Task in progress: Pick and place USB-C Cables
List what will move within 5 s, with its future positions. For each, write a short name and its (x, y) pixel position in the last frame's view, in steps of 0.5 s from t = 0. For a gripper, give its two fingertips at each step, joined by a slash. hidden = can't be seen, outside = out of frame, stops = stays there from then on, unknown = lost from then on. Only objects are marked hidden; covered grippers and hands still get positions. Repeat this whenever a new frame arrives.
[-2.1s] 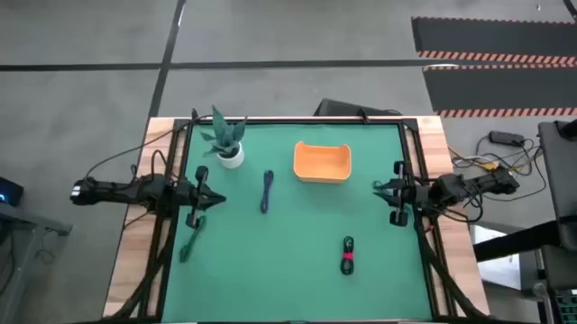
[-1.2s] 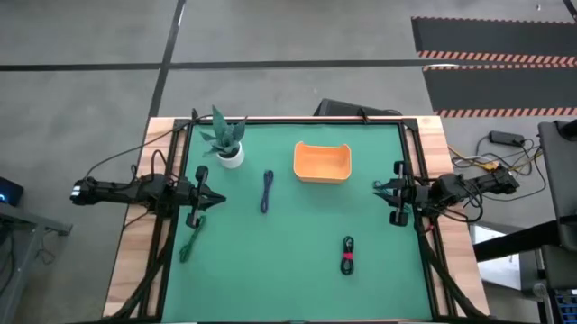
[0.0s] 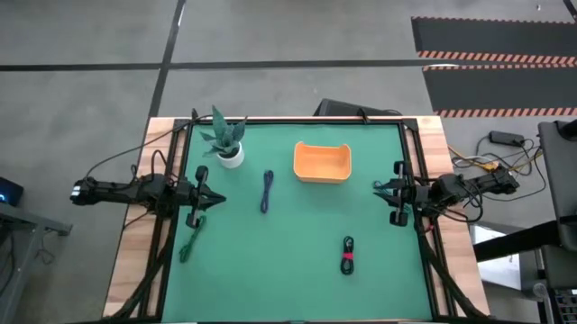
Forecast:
robot's left gripper: (227, 201)/(227, 201) (227, 201)/(227, 201) (223, 196)/(223, 196) (226, 195)/(226, 195) (230, 191)/(230, 191) (229, 181)/(229, 181) (230, 163)/(230, 163) (230, 162)/(230, 162) (229, 161)/(229, 161) (231, 163)/(231, 164) (231, 165)/(231, 165)
robot's right gripper: (368, 196)/(369, 194) (368, 196)/(369, 194) (369, 195)/(368, 193) (369, 195)/(368, 193) (370, 190)/(369, 188) (359, 189)/(359, 188) (352, 190)/(353, 189) (347, 203)/(348, 201) (352, 236)/(353, 235) (351, 259)/(352, 258) (351, 260)/(353, 260)

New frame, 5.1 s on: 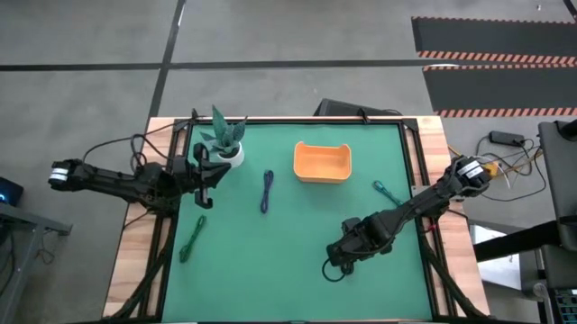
robot's right gripper: (351, 260)/(354, 259) (345, 259)/(357, 258) (344, 256)/(357, 255) (343, 253)/(356, 253) (343, 253)/(356, 253) (343, 254)/(355, 254) (344, 255)/(354, 254) (346, 255)/(350, 255) (347, 254)/(351, 253) (342, 248)/(346, 246) (325, 229)/(329, 227)

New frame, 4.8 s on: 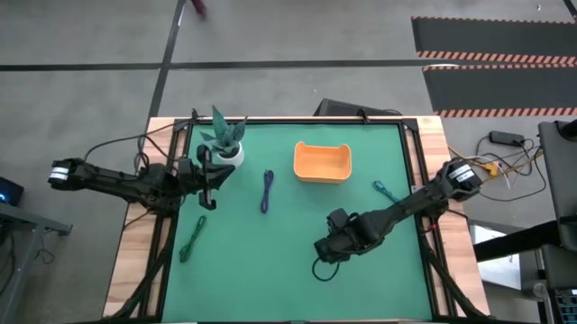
black coiled cable with red strap: hidden hidden (275, 184) (263, 166) (278, 156) (293, 146) (303, 142) (305, 146) (314, 148) (321, 149) (322, 150)
robot's right gripper: (333, 242)/(336, 240) (310, 209)/(313, 206) (272, 186)/(273, 182) (260, 165)/(261, 160) (270, 146)/(271, 141) (286, 145)/(288, 141) (299, 144)/(301, 141) (295, 149)/(296, 145) (312, 157)/(313, 153) (320, 152)/(320, 148) (320, 154)/(319, 150)

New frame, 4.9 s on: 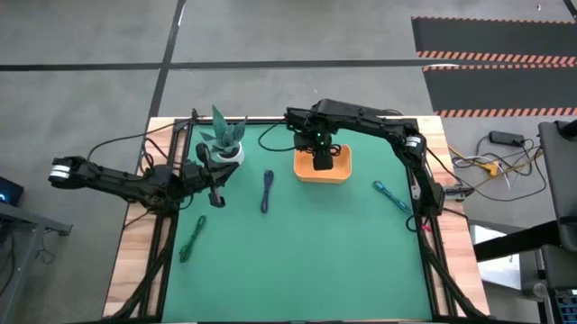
black coiled cable with red strap: (322, 148) (322, 154) (321, 157) (317, 158) stops
robot's right gripper: (320, 153)/(320, 150) (319, 157)/(319, 154) (321, 164)/(321, 160) (316, 162)/(316, 158) (314, 162)/(314, 158) (313, 162)/(313, 159) (315, 165)/(315, 161) (316, 165)/(316, 161) (316, 164)/(316, 160) (315, 165)/(315, 158) (315, 158)/(316, 150)

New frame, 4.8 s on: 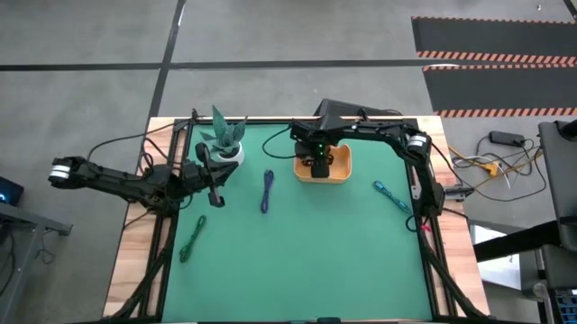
green coiled cable: (192, 239) (192, 239) (192, 239) (192, 239) (192, 239) (192, 239) (192, 239) (192, 239) (193, 238) (193, 237) (208, 229)
robot's left gripper: (238, 163)/(238, 163) (238, 163)/(238, 163) (245, 167)/(245, 167) (256, 178)/(256, 178) (215, 219)/(215, 219) (195, 225)/(196, 226) (193, 222)/(200, 228) (196, 221)/(203, 227) (198, 221)/(203, 225) (200, 222)/(202, 224) (215, 217)/(216, 220)
robot's right gripper: (315, 163)/(315, 156) (314, 161)/(315, 154) (305, 178)/(305, 172) (309, 186)/(309, 181) stops

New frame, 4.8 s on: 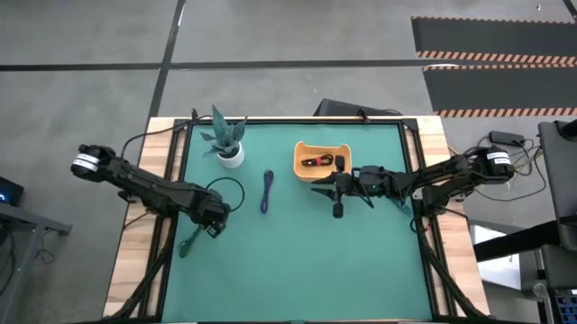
green coiled cable: (194, 236) (229, 220) (265, 203) (286, 193) (289, 190) (290, 190) (290, 191) (291, 189) (294, 181) (308, 166) (319, 158)
robot's left gripper: (206, 220)/(208, 222) (240, 207)/(241, 210) (279, 193)/(279, 198) (289, 188)/(289, 192) (291, 183)/(291, 187) (292, 185)/(293, 189) (292, 185)/(293, 189) (291, 183)/(292, 194) (277, 179)/(278, 193) (267, 173)/(269, 186) (255, 159)/(259, 172)
robot's right gripper: (310, 188)/(310, 184) (310, 188)/(310, 184) (305, 193)/(305, 184) (288, 194)/(289, 183) (288, 193)/(288, 183) (288, 191)/(288, 187) (288, 189)/(288, 188) (288, 189)/(288, 188) (294, 185)/(294, 184) (312, 168)/(312, 168) (323, 162)/(323, 161)

